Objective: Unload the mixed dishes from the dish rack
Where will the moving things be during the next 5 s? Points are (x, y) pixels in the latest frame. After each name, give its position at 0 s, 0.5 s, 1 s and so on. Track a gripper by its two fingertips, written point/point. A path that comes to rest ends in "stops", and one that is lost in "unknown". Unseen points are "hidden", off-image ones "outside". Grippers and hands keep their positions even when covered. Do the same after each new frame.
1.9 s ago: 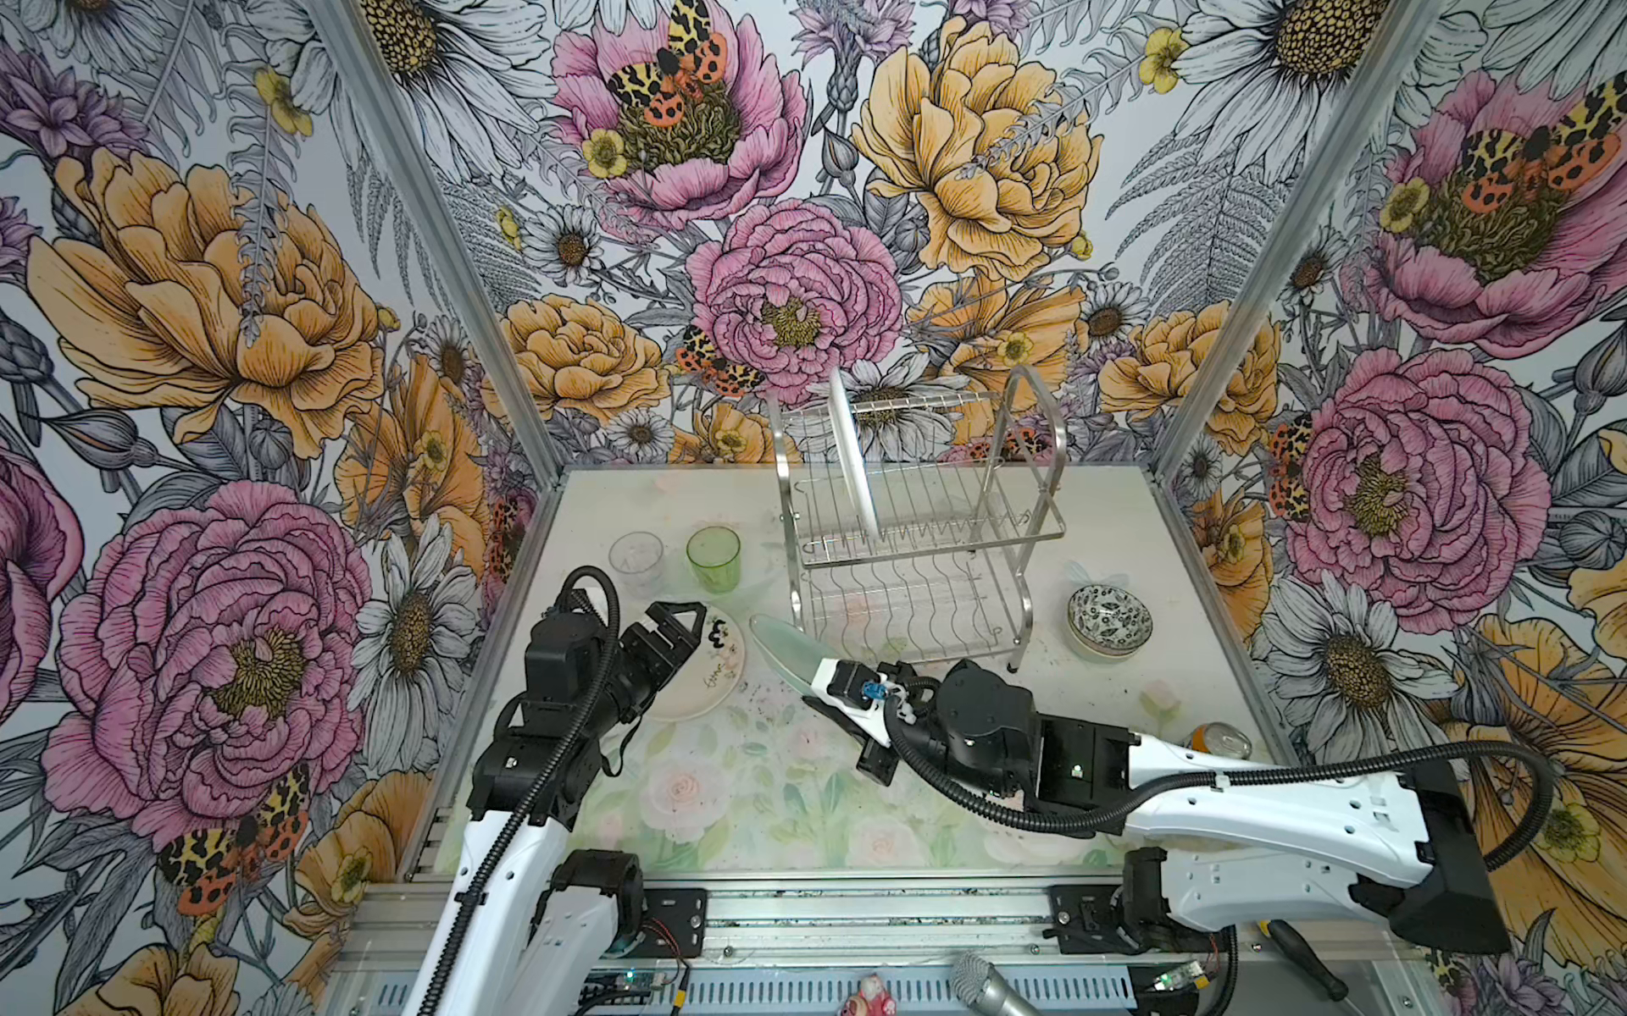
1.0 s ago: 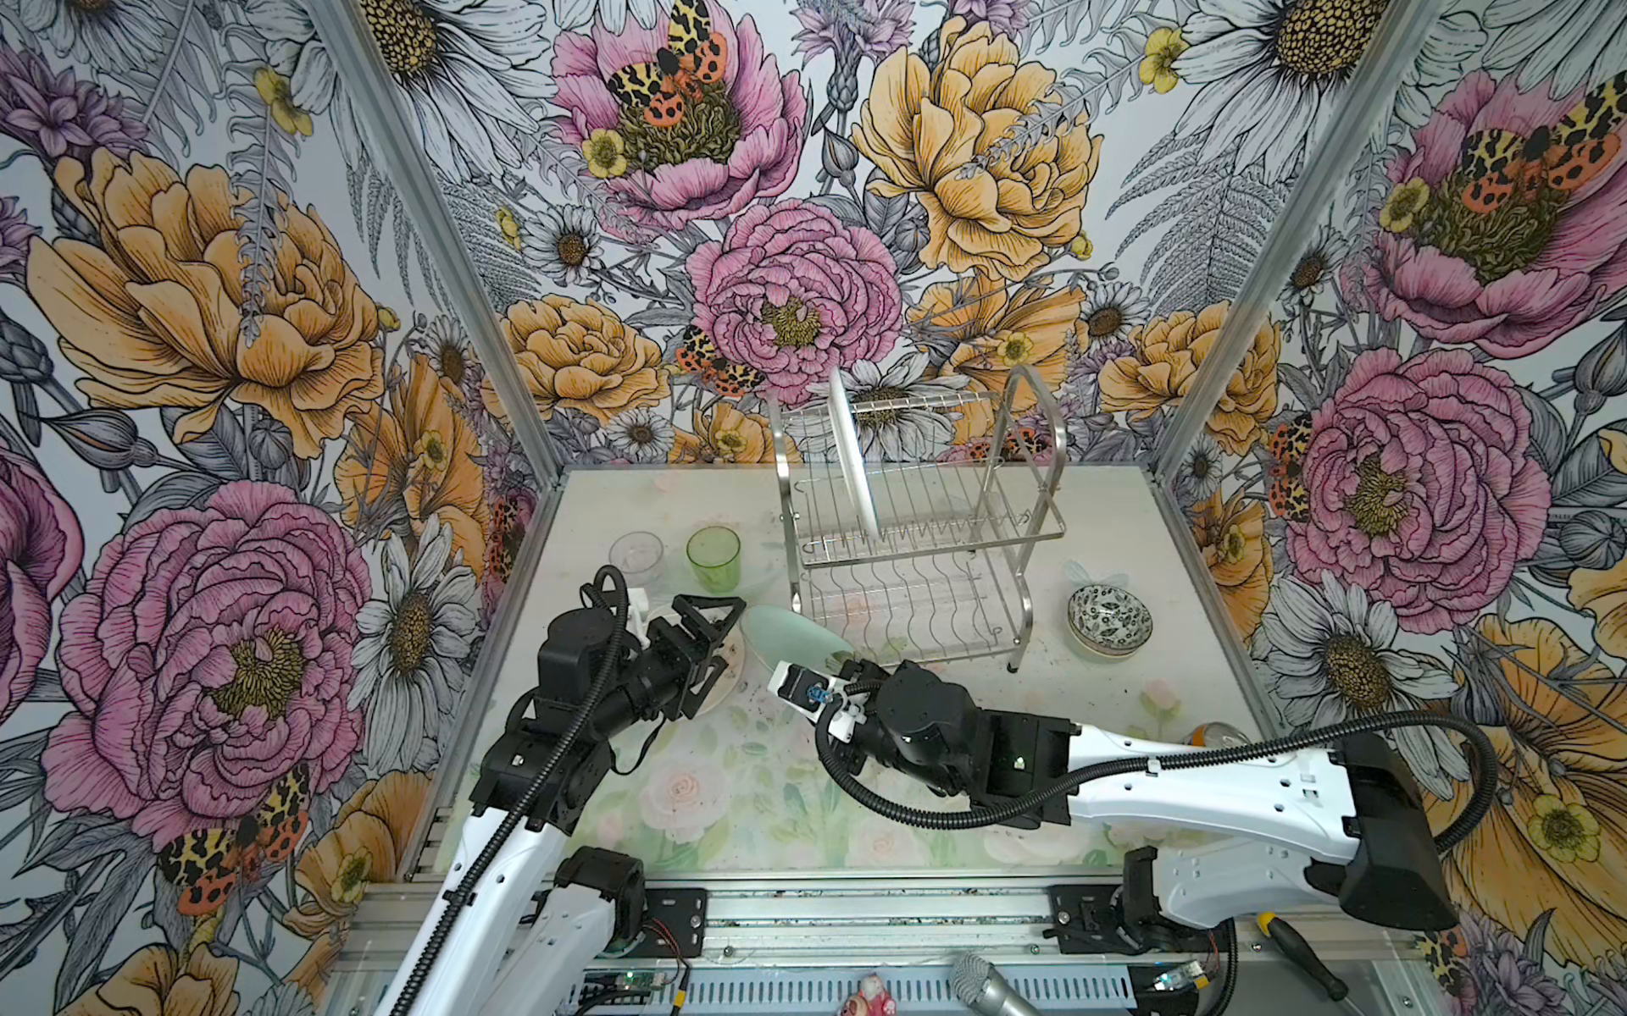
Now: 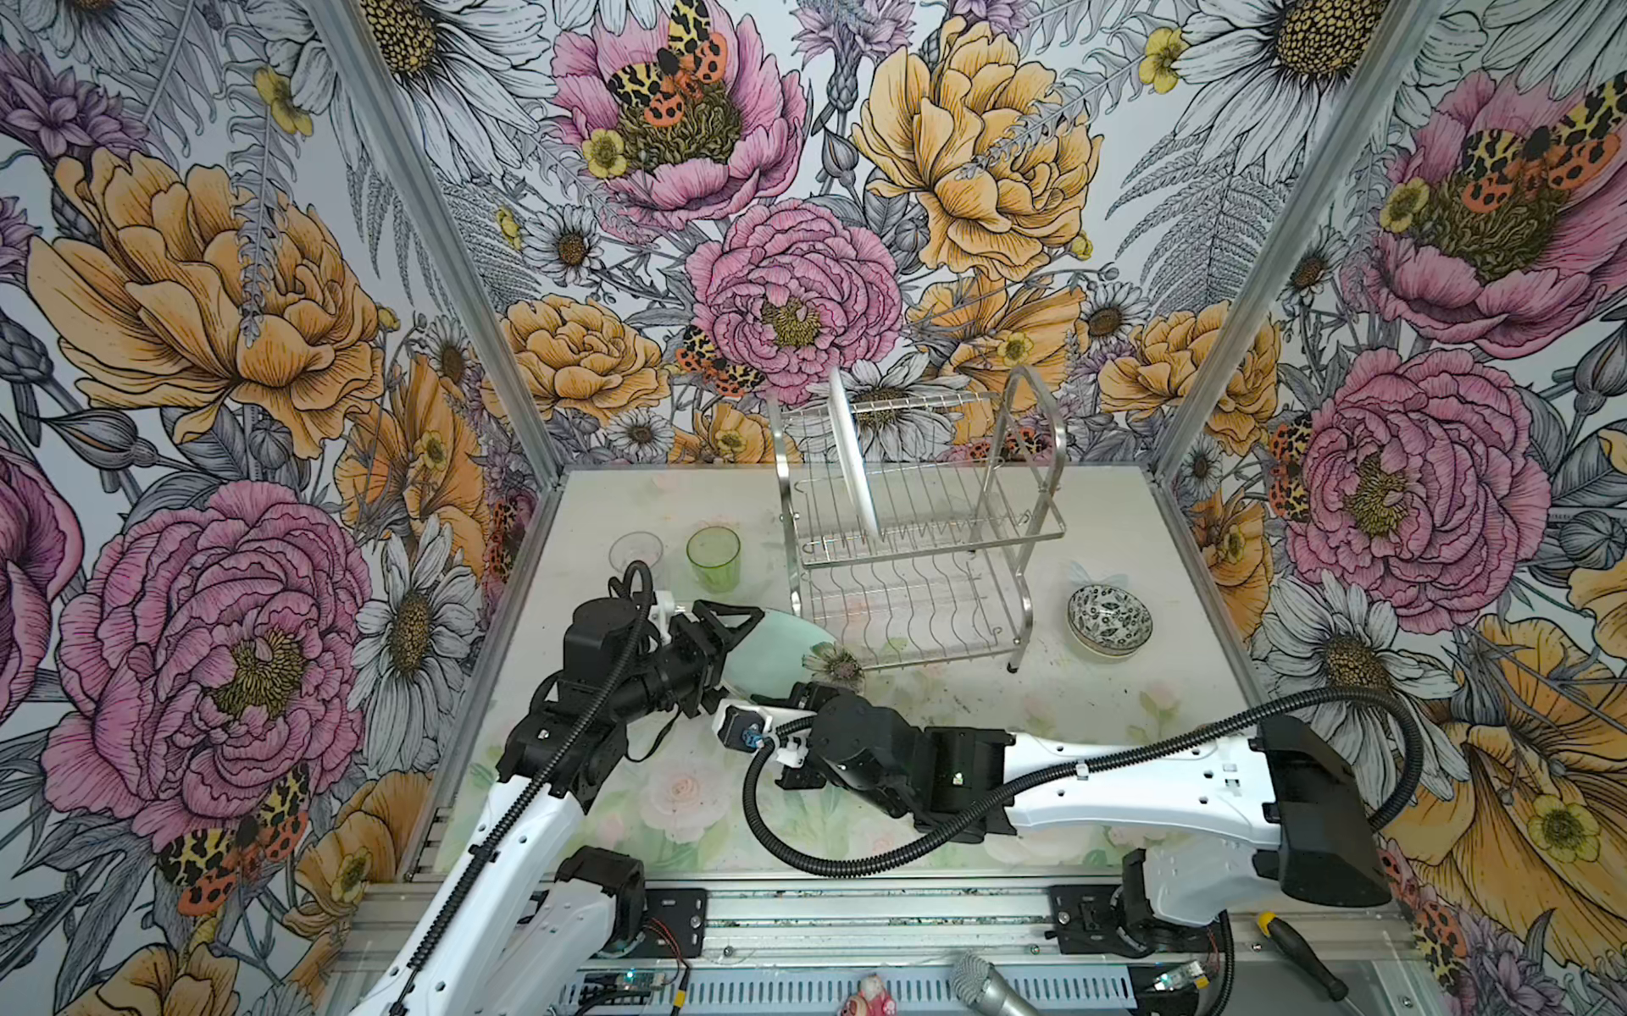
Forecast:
mint green plate with flower: (786, 658) (786, 660) (786, 662) (780, 664) (771, 665) (744, 662) (704, 661) (678, 663) stops
robot's left gripper: (748, 659)/(761, 613) (746, 658)/(751, 633) (747, 663)/(751, 650) (745, 666)/(748, 655) (733, 663)/(736, 655) (713, 675)/(717, 666) (672, 672)/(675, 663) (638, 675)/(643, 666) (632, 676)/(637, 667) (630, 676)/(637, 665) (621, 695)/(644, 659)
robot's right gripper: (752, 706)/(755, 699) (750, 709)/(752, 702) (750, 717)/(752, 710) (746, 718)/(750, 704) (741, 707)/(766, 665) (772, 686)/(815, 634) (827, 655)/(875, 610) (845, 653)/(897, 607) (842, 665)/(893, 617) (836, 673)/(885, 627) (843, 675)/(892, 631)

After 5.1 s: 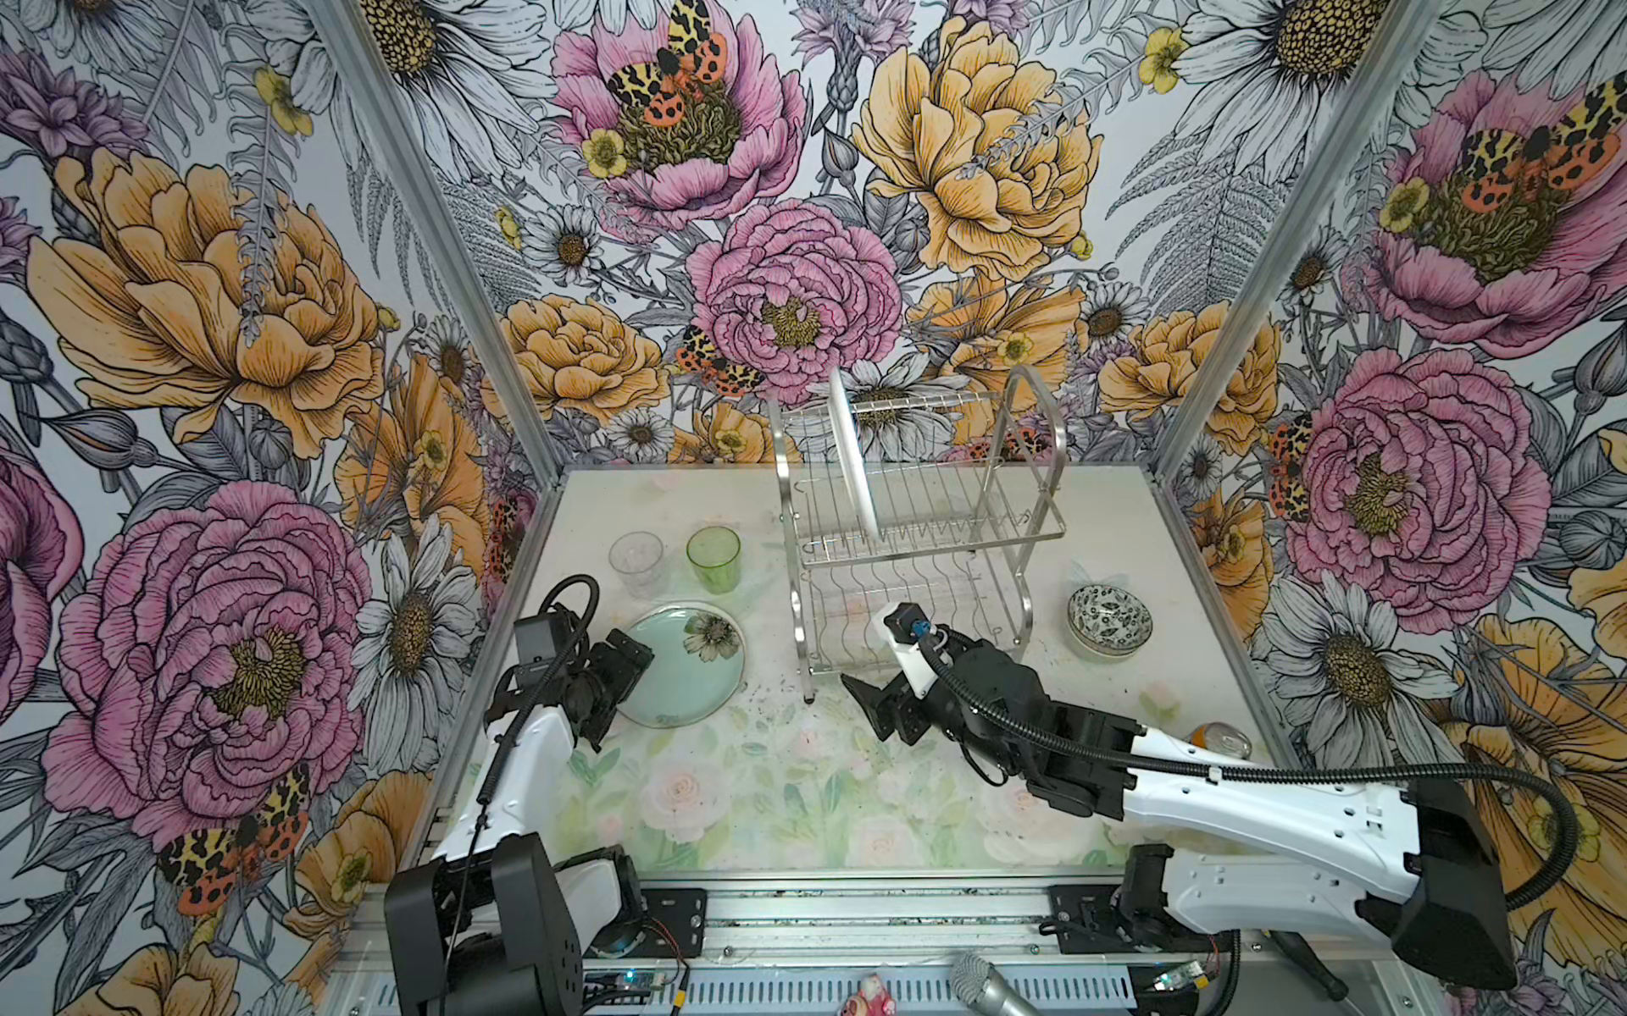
robot's left gripper: (613, 704)/(648, 651) (608, 693)/(648, 638) (673, 629)/(723, 590) (710, 605)/(765, 574) (730, 588)/(786, 562) (742, 572)/(797, 546) (742, 567)/(797, 541) (704, 561)/(757, 530) (668, 565)/(721, 534) (664, 578)/(714, 548) (664, 582)/(713, 552)
robot's right gripper: (845, 677)/(893, 633) (848, 677)/(897, 634) (857, 664)/(906, 626) (855, 647)/(903, 609) (865, 636)/(914, 598) (866, 625)/(916, 588) (863, 582)/(916, 549) (861, 511)/(918, 488) (846, 497)/(890, 479) (850, 487)/(875, 478) (859, 472)/(871, 468)

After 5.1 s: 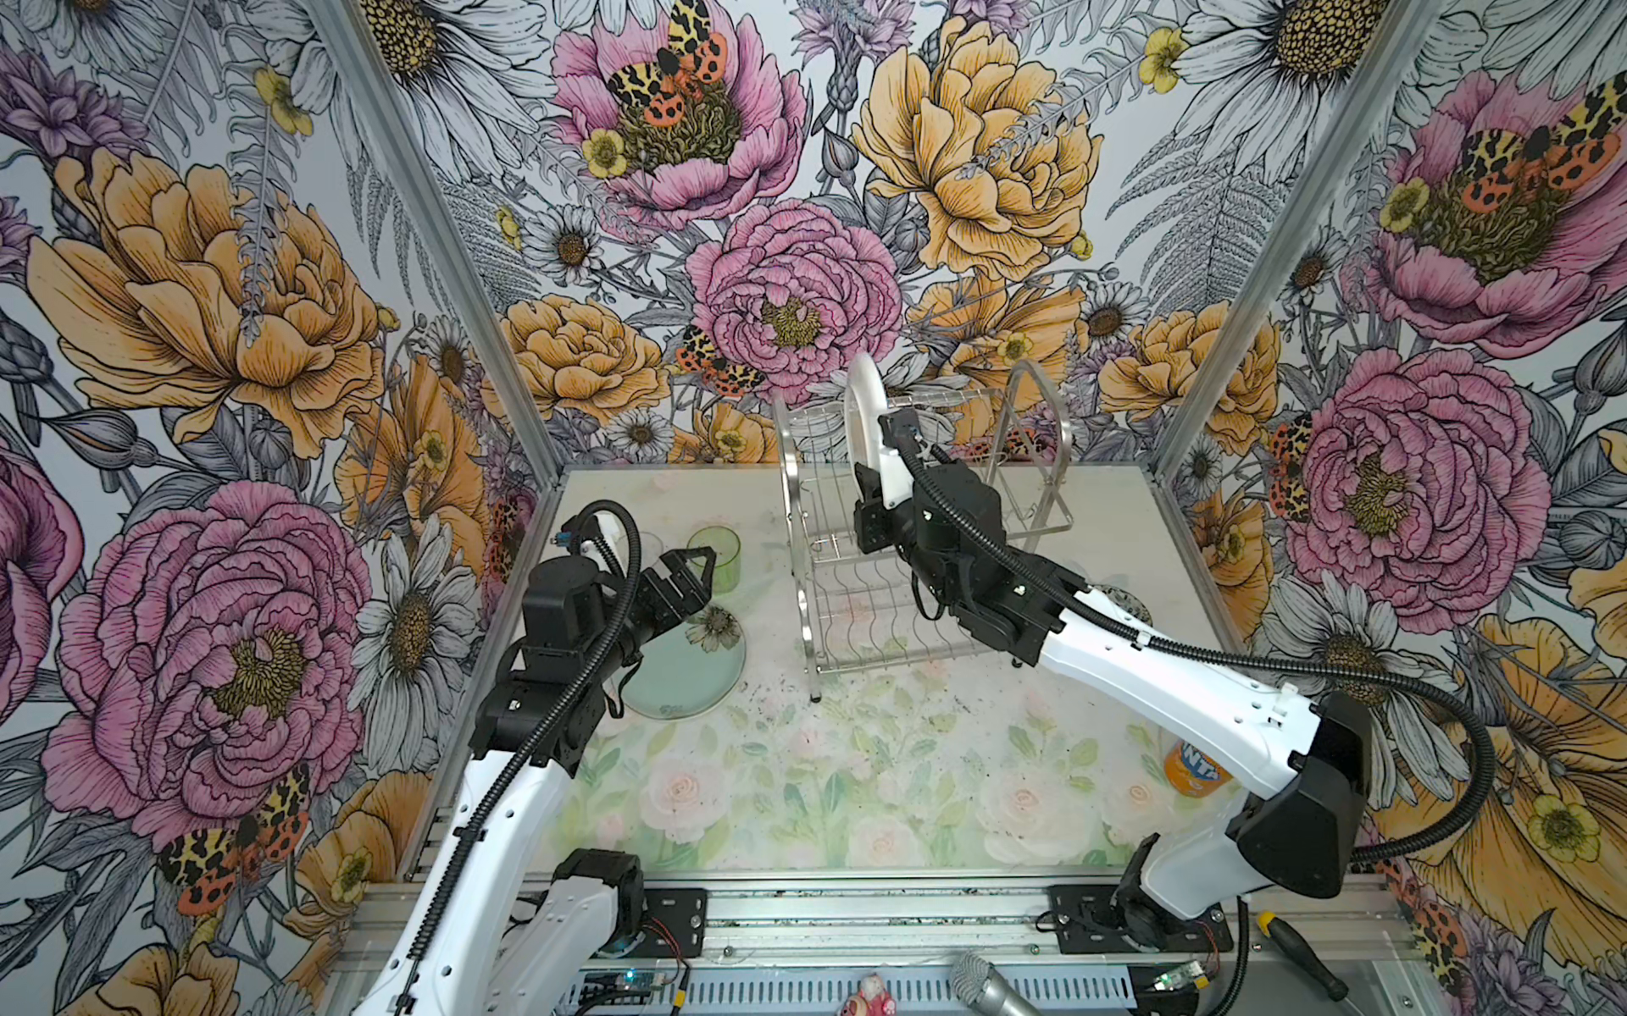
white plate with watermelon pattern: (869, 434) (871, 423) (872, 411) (875, 409) (883, 403) (889, 395) (872, 406) (820, 482) (814, 556) (813, 620) (828, 646)
robot's right gripper: (860, 467)/(871, 463) (850, 454)/(861, 450) (862, 437)/(873, 434) (865, 437)/(876, 434) (874, 441)/(885, 438) (883, 436)/(894, 432) (872, 460)/(884, 452) (842, 550)/(853, 536) (841, 629)/(850, 613) (839, 672)/(847, 658) (847, 692)/(854, 679)

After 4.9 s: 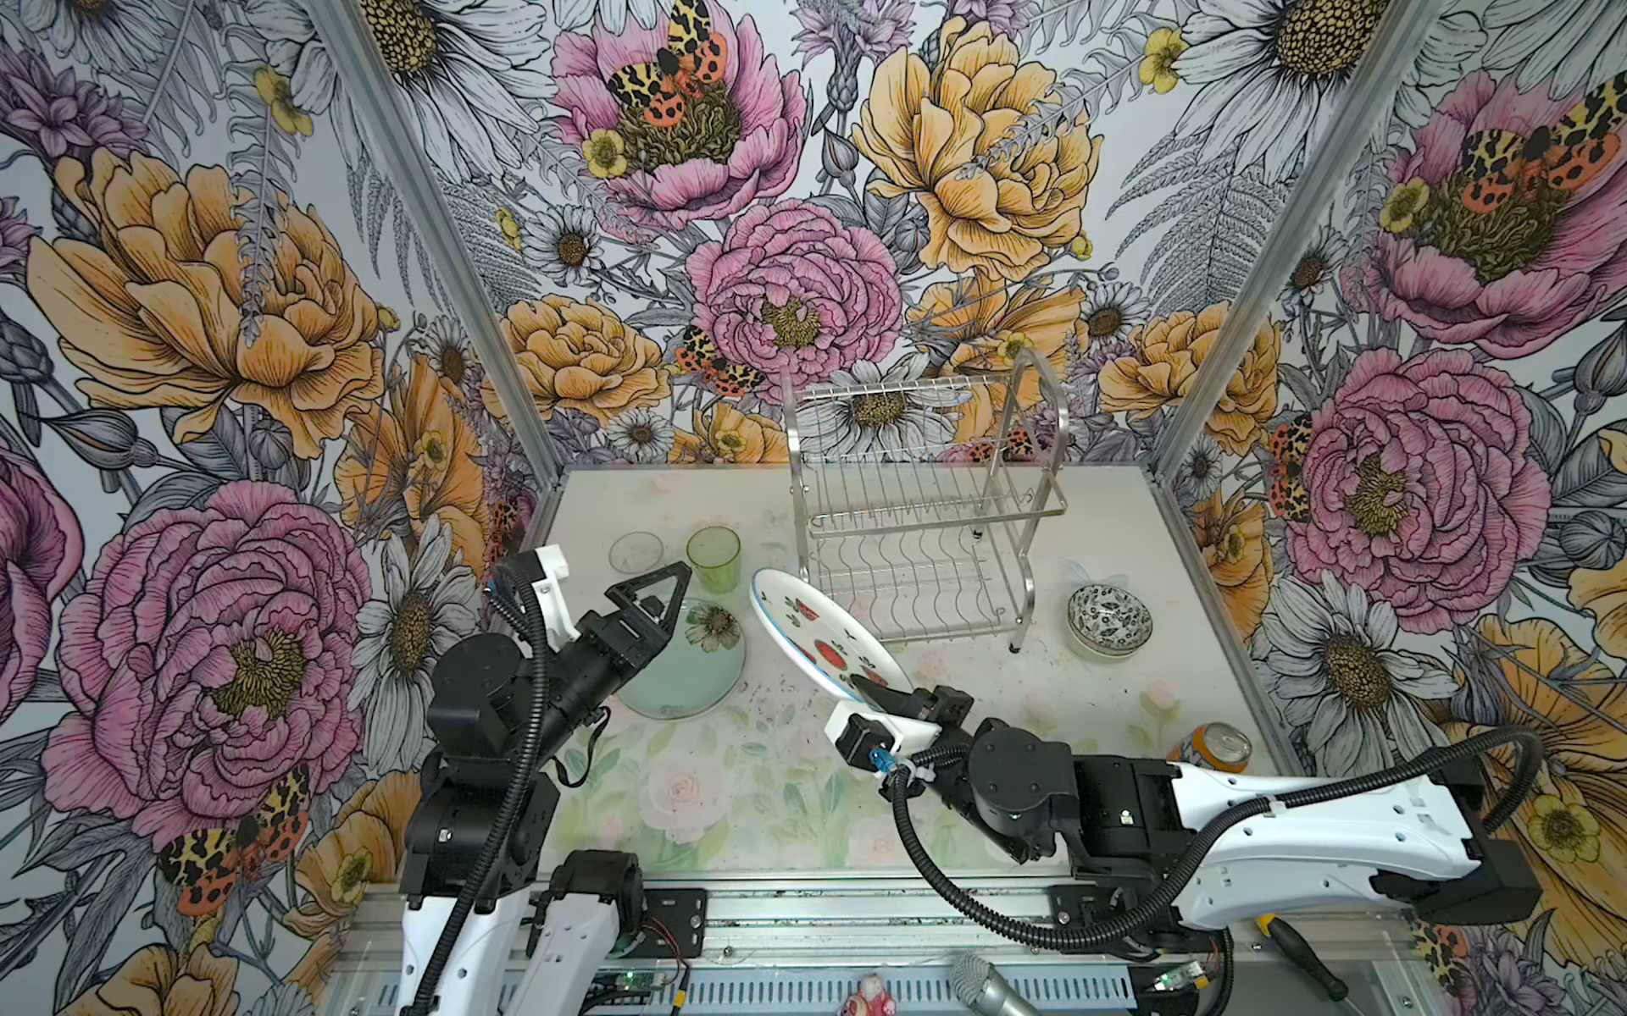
white plate with watermelon pattern: (831, 643) (813, 660) (802, 654) (791, 648) (780, 648) (780, 643) (772, 638) (755, 630) (731, 630) (701, 636) (684, 650)
robot's left gripper: (659, 599)/(687, 567) (675, 608)/(694, 573) (700, 635)/(717, 597) (725, 652)/(745, 612) (740, 645)/(754, 616) (749, 639)/(754, 626) (735, 637)/(738, 627) (725, 639)/(727, 631) (705, 638)/(708, 631) (668, 644)/(673, 637) (653, 667)/(658, 659)
robot's right gripper: (847, 690)/(854, 678) (826, 702)/(832, 690) (810, 698)/(815, 687) (802, 686)/(806, 675) (792, 684)/(796, 674) (793, 677)/(796, 668) (790, 676)/(808, 644) (813, 678)/(853, 629) (876, 644)/(943, 604) (984, 627)/(1062, 604) (995, 627)/(1074, 606)

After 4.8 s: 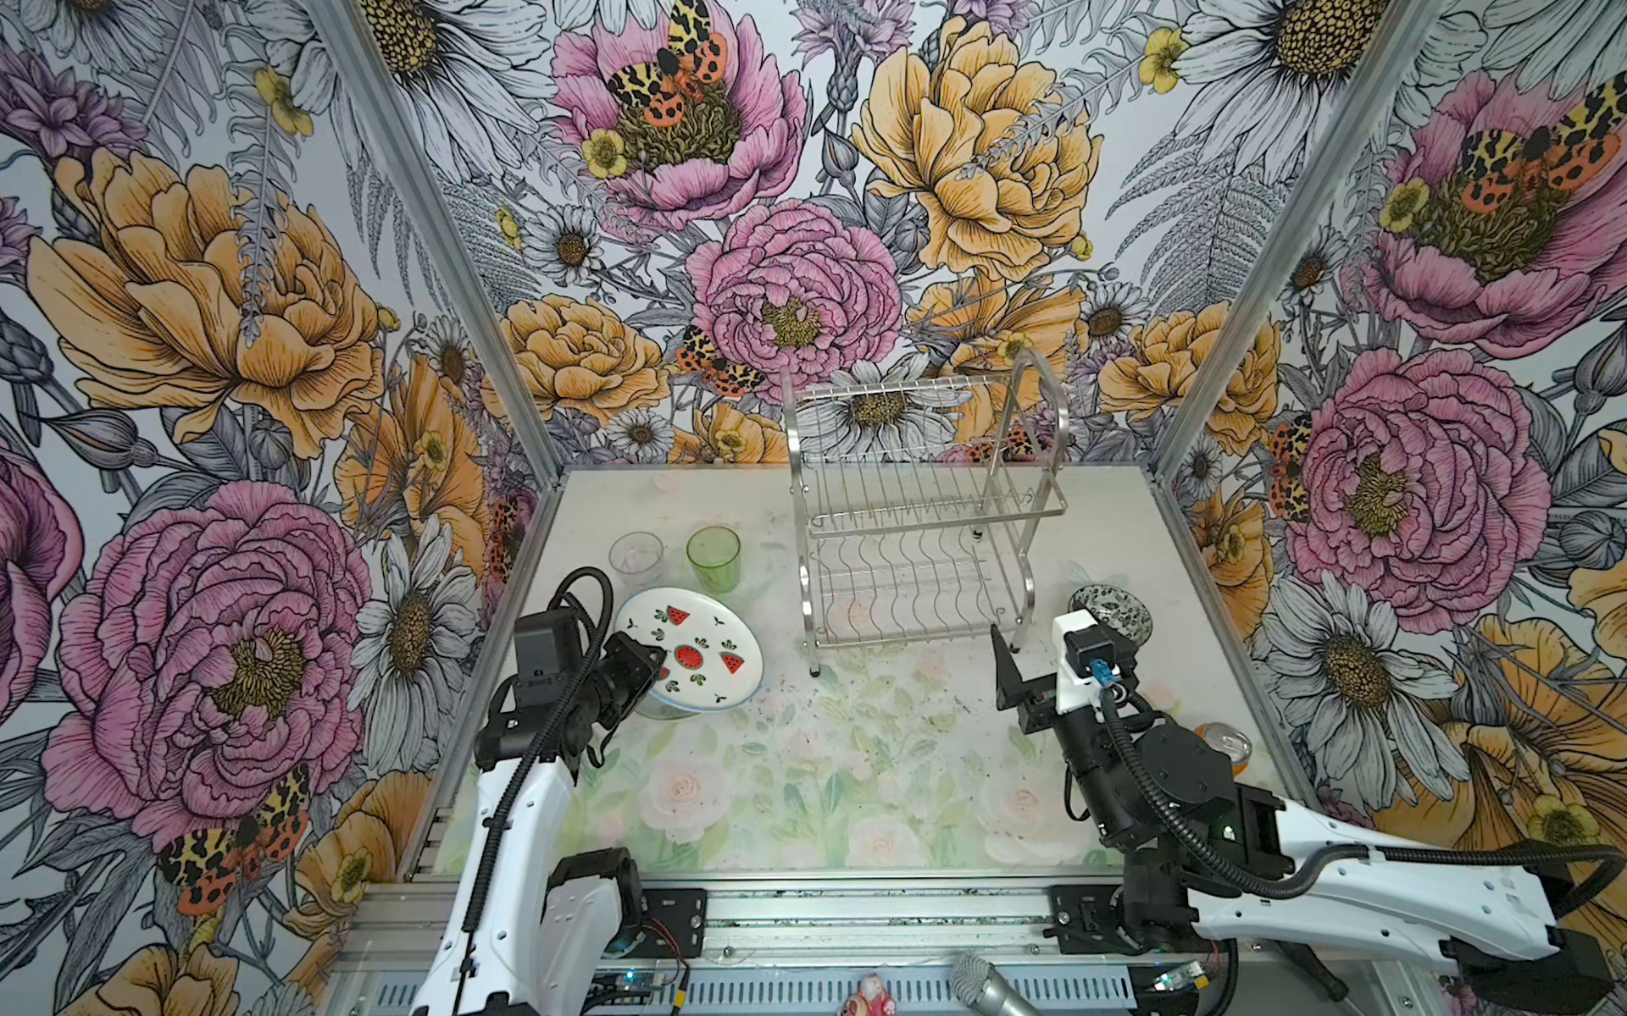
robot's left gripper: (657, 660)/(662, 652) (650, 664)/(655, 656) (640, 670)/(653, 653) (618, 699)/(660, 648) (598, 688)/(646, 638) (587, 653)/(639, 608) (566, 635)/(622, 594) (560, 627)/(622, 597) (570, 610)/(630, 585) (605, 603)/(667, 593) (618, 588)/(682, 582)
robot's right gripper: (992, 629)/(1071, 607) (989, 628)/(1065, 605) (974, 631)/(1047, 606) (964, 631)/(1034, 606) (960, 633)/(1027, 609) (992, 608)/(1059, 595) (1051, 579)/(1119, 585) (1075, 595)/(1140, 609) (1093, 599)/(1155, 615) (1089, 587)/(1150, 602) (1075, 586)/(1138, 598)

